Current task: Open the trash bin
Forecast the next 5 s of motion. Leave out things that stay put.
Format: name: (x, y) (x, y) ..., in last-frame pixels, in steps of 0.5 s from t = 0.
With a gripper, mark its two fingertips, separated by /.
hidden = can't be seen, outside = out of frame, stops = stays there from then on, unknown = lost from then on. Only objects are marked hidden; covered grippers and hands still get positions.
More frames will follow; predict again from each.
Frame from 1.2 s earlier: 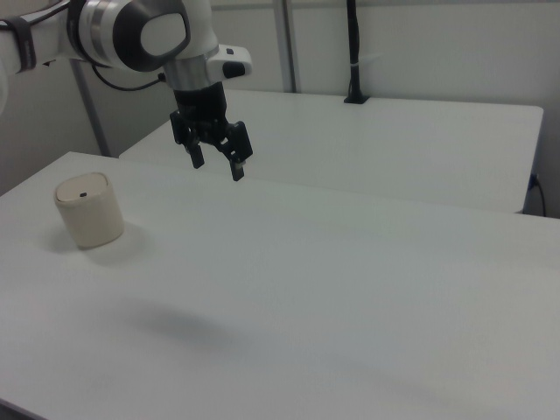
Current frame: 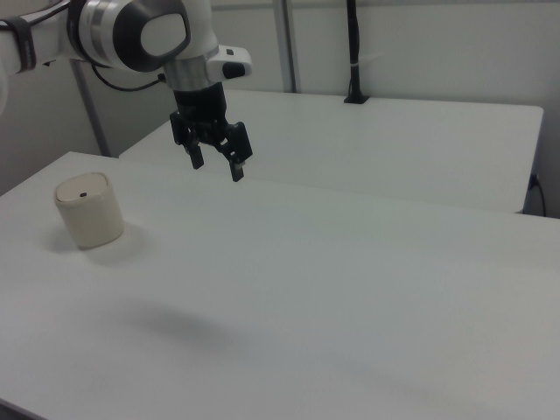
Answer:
gripper: (239, 179)/(202, 168) (239, 179)/(202, 168) (239, 179)/(202, 168) (238, 179)/(202, 168) (233, 182)/(196, 172) (192, 177)/(155, 171) (146, 170)/(110, 169) (126, 166)/(91, 169) (97, 172)/(92, 173) (85, 184)/(81, 185) (86, 192)/(83, 193)

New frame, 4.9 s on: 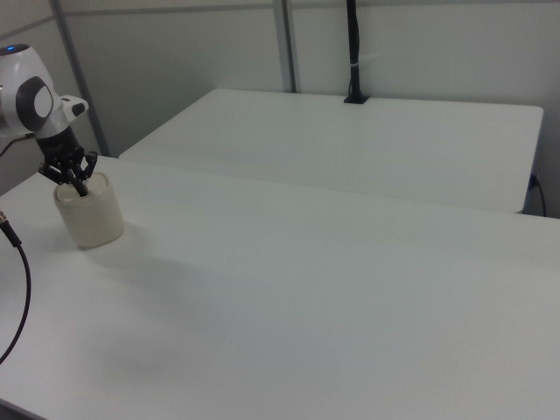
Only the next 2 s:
cream trash bin lid: (81, 187) (80, 182) (77, 174) (74, 165) (72, 160)
gripper: (86, 192)/(83, 193) (86, 182)/(81, 184) (128, 161)/(100, 163) (193, 163)/(154, 158) (210, 170)/(172, 163)

